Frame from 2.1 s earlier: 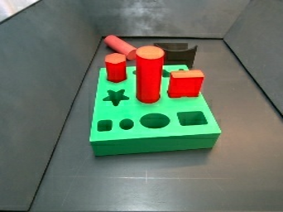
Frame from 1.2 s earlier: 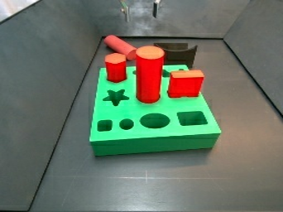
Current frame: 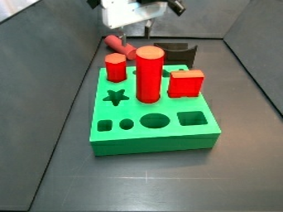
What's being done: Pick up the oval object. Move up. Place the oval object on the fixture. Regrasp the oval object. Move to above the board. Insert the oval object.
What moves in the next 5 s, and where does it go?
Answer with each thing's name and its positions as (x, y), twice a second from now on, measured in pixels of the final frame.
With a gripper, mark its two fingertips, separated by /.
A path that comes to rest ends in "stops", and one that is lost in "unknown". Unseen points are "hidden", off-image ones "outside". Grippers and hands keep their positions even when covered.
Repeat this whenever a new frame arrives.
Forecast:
red oval peg: (120, 47) (120, 47) (120, 47) (120, 47) (121, 47) (122, 45) (124, 38) (122, 26) (121, 12) (121, 0) hidden
gripper: (146, 40)/(126, 47) (142, 49)/(124, 57) (142, 51)/(124, 59) (138, 54)/(127, 59) (135, 55)/(127, 58) (136, 54)/(128, 57) (137, 44)/(128, 48) (137, 34)/(128, 38) (137, 17)/(128, 20) outside/(127, 2) outside

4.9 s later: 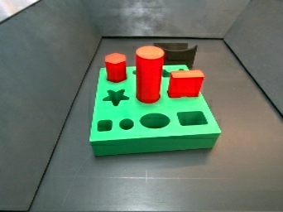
red oval peg: hidden hidden hidden (169, 4) (176, 10) (175, 15) (175, 21) (174, 35) (173, 39) (173, 44) (173, 47)
gripper: outside outside outside (180, 8)/(165, 9) (189, 9)/(175, 10) (189, 9)/(175, 8) (189, 12)/(174, 11) (186, 36)/(172, 36) (185, 45)/(172, 45) (193, 46)/(164, 45) (199, 24)/(167, 24)

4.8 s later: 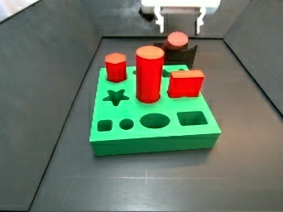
gripper: (197, 33)/(166, 33) (203, 7)/(169, 7) (188, 6)/(154, 6) (170, 5)/(136, 6) (153, 36)/(123, 33) (150, 49)/(126, 40) (147, 51)/(131, 37) (144, 52)/(137, 33) (141, 53)/(141, 31) (150, 53)/(150, 30) (161, 53)/(161, 30)

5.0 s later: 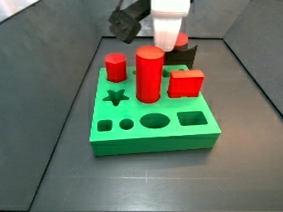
gripper: (161, 53)/(161, 30) (170, 53)/(170, 30) (178, 53)/(177, 30) (182, 53)/(180, 30) stops

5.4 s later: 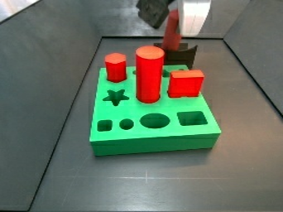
red oval peg: (174, 31) (173, 11) (172, 0) (172, 0) hidden (135, 0) (129, 0) (133, 0) (139, 3) (143, 9) (146, 11)
gripper: (180, 32)/(179, 22) (181, 4)/outside outside outside outside outside outside outside outside outside outside

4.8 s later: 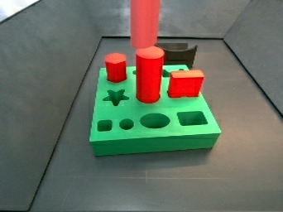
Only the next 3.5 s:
red oval peg: (145, 12) (146, 15) (145, 28) (145, 41) (145, 56) (154, 68) (156, 76) (156, 84)
gripper: outside outside outside (160, 13)/(151, 8) (156, 41)/(151, 33) (164, 53)/(159, 44) (168, 59)/(162, 51) (166, 70)/(161, 60)

